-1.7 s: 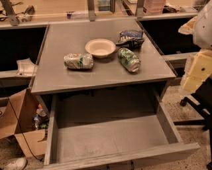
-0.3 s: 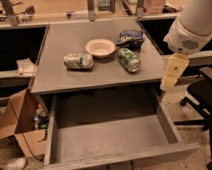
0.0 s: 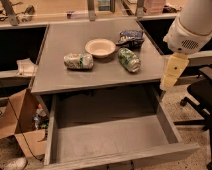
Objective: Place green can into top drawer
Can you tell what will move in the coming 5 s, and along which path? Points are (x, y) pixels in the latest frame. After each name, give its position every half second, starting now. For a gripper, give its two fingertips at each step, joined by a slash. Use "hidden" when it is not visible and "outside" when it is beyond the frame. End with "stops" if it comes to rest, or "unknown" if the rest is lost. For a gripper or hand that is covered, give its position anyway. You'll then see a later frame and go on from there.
yellow-fingered gripper: (164, 89)/(164, 79) (162, 79)/(160, 70) (158, 73)/(155, 65) (153, 69)/(150, 62) (149, 66)/(144, 58) (148, 65)/(144, 57) (148, 64)/(145, 57) (148, 65)/(147, 58) (146, 66)/(144, 58) (143, 67)/(141, 58) (138, 67)/(137, 58)

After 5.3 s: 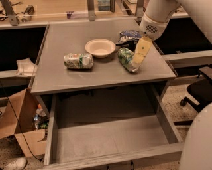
yellow-fingered gripper: (135, 66)/(134, 58) (134, 66)/(133, 58) (132, 67)/(131, 58) (131, 67)/(131, 59) (133, 68)/(133, 59) (134, 68)/(134, 59) (128, 65)/(129, 56) (125, 65)/(126, 56) (121, 66)/(122, 57) stops

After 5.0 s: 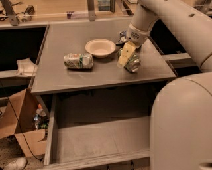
green can: (129, 60) (129, 60) (129, 60) (128, 60) (127, 60) (128, 59) (131, 57) (137, 58) (142, 63) (146, 67) (148, 72)
yellow-fingered gripper: (120, 67)/(122, 58) (120, 68)/(123, 59) (121, 68)/(124, 59) (122, 67)/(125, 59) (124, 67)/(127, 60) (125, 65)/(128, 59) (128, 64)/(132, 57) (135, 66)/(138, 58) (140, 71)/(142, 63) (144, 76)/(146, 67) (146, 81)/(148, 72)

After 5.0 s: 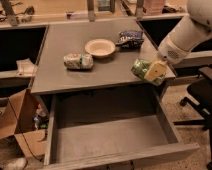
green can: (148, 72) (153, 87) (152, 87) (152, 93) (151, 98) (150, 103) (149, 107) (145, 112) (140, 117) (139, 118) (136, 121)
yellow-fingered gripper: (146, 81)/(148, 72) (150, 95)/(152, 86) (149, 95)/(151, 86) (149, 101)/(151, 92) (148, 107)/(150, 97) (148, 112)/(150, 102) (147, 115)/(149, 105) (142, 121)/(144, 111) (137, 125)/(140, 116) (136, 126)/(139, 117) (133, 128)/(136, 119)

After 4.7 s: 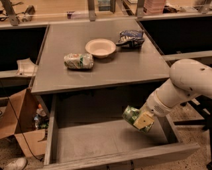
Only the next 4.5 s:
green can: (138, 119) (135, 121) (131, 125) (127, 128) (125, 129) (125, 130) stops
yellow-fingered gripper: (135, 127)/(138, 118) (132, 129)/(135, 120) (128, 132)/(131, 124) (124, 135)/(127, 127) (123, 136)/(126, 128) (123, 137)/(125, 129) (123, 138)/(125, 129) (123, 138)/(126, 129) (122, 139)/(126, 128) (122, 140)/(126, 128)

